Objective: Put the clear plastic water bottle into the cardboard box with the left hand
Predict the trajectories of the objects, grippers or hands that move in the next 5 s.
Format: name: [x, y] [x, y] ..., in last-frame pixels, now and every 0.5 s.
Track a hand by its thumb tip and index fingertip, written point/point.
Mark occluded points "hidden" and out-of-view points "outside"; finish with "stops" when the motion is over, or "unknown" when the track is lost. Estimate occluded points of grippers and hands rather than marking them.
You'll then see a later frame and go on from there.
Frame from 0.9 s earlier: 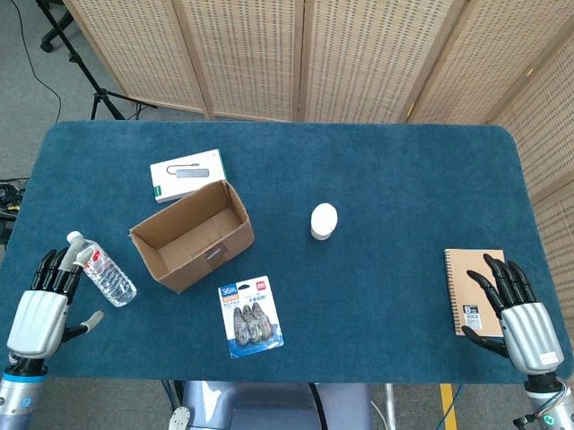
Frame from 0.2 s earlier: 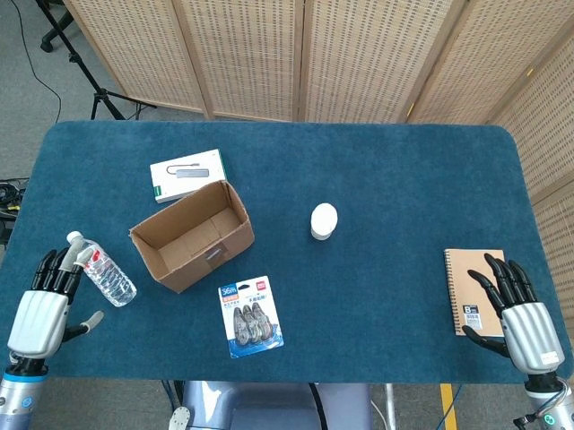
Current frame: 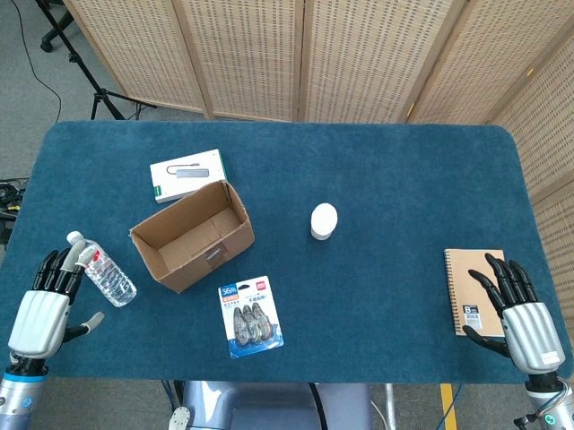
clear plastic water bottle: [104, 271] [104, 271] [104, 271] [104, 271] [104, 271] [104, 271] [106, 268] [106, 265] [103, 262] [97, 249] [97, 231]
left robot hand: [101, 314]/[93, 248] [90, 309]/[91, 241] [76, 308]/[90, 242] [77, 298]/[95, 236] [92, 293]/[111, 235] [97, 300]/[118, 244] [101, 300]/[121, 246] [104, 287]/[119, 248] [103, 278]/[115, 249] [96, 265]/[105, 234] [97, 249]/[107, 212]
right robot hand: [465, 328]/[470, 271] [466, 326]/[472, 271] [466, 325]/[473, 270] [467, 325]/[474, 269] [468, 324]/[475, 268] stops

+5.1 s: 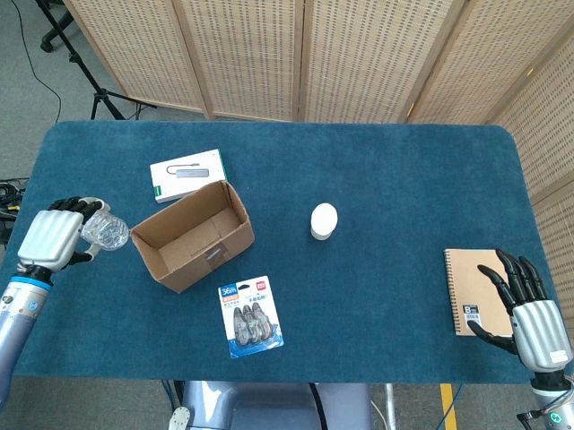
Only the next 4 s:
clear plastic water bottle: [97, 228] [136, 219] [188, 228] [215, 243] [207, 239] [208, 239] [208, 232] [199, 222] [196, 219]
left robot hand: [98, 245]/[108, 208] [134, 241]/[148, 198] [180, 252]/[201, 204] [206, 268]/[228, 222] [196, 266]/[218, 218] [199, 264]/[219, 217] [205, 258]/[216, 211] [182, 260]/[192, 211] [123, 279]/[131, 232]

